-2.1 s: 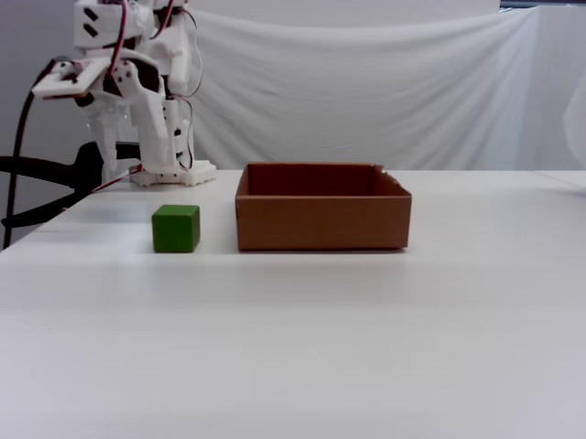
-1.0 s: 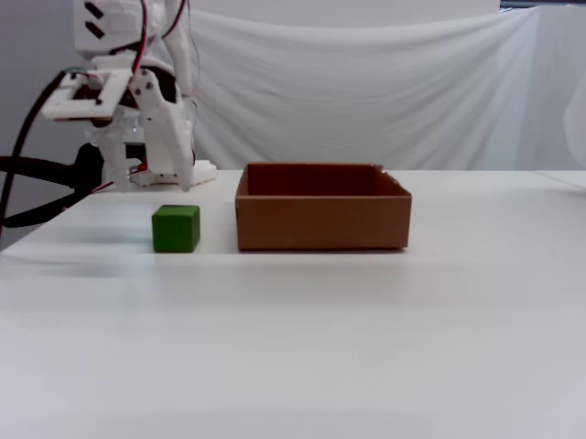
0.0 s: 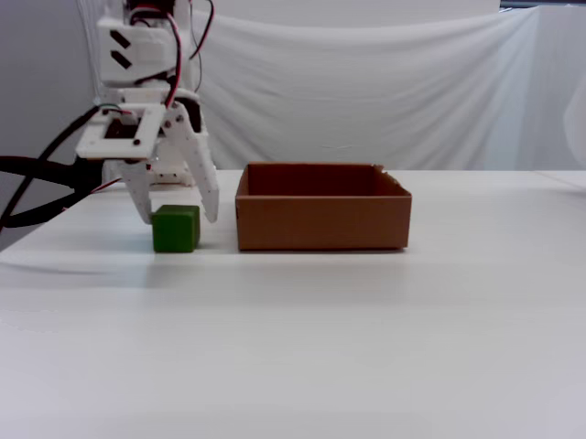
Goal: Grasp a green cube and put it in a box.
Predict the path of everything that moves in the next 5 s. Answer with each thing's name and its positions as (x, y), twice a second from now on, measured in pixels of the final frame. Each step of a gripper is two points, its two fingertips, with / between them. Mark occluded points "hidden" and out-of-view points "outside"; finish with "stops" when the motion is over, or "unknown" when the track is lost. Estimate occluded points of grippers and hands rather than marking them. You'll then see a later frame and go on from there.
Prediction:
green cube: (176, 229) (176, 229) (175, 229) (174, 222) (189, 183) (240, 126) (296, 139) (301, 180) (309, 197) stops
white robot gripper: (148, 223)/(212, 221) (151, 226)/(208, 227) (154, 228)/(204, 230) (154, 221)/(201, 224) (169, 184)/(216, 184) (220, 132)/(266, 126) (275, 144)/(318, 139) (280, 181)/(322, 184) (287, 196)/(330, 199) (279, 189)/(325, 192) (237, 155)/(282, 153)

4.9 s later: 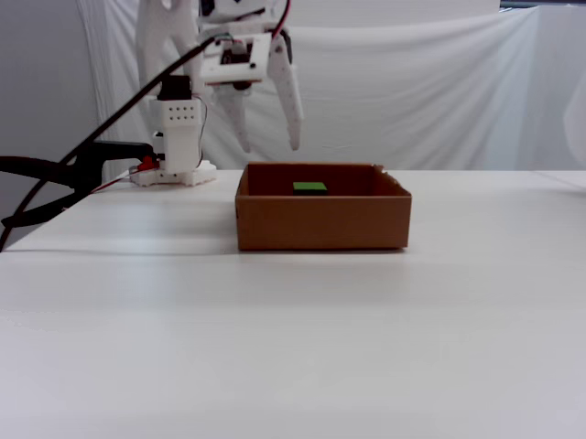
white robot gripper: (247, 152)/(295, 150) (197, 168)/(232, 167) (147, 185)/(169, 183) (133, 189)/(154, 184) (131, 182)/(154, 173) stops

